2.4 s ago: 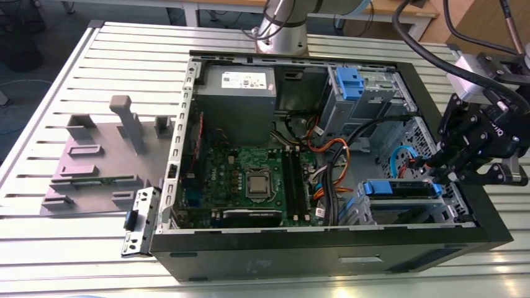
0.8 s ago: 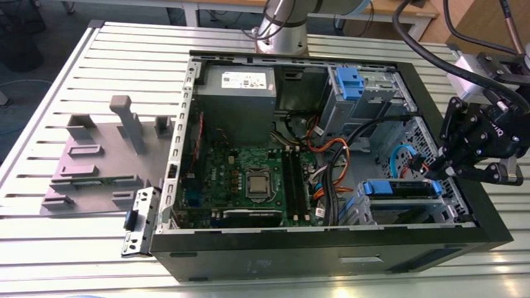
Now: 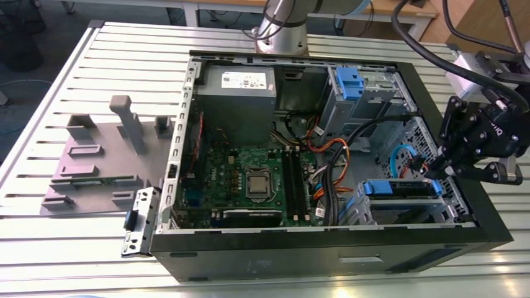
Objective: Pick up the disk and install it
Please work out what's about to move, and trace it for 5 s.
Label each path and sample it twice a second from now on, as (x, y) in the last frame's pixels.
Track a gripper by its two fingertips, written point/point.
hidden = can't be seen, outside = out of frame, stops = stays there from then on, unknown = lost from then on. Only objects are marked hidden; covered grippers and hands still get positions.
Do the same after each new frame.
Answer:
gripper: (436, 170)/(438, 174) (427, 168)/(429, 172) (424, 168)/(425, 173) (423, 172)/(425, 177) (422, 173)/(424, 178) (422, 174)/(424, 178) (423, 173)/(425, 177) (424, 175)/(426, 179) (424, 176)/(426, 181) stops

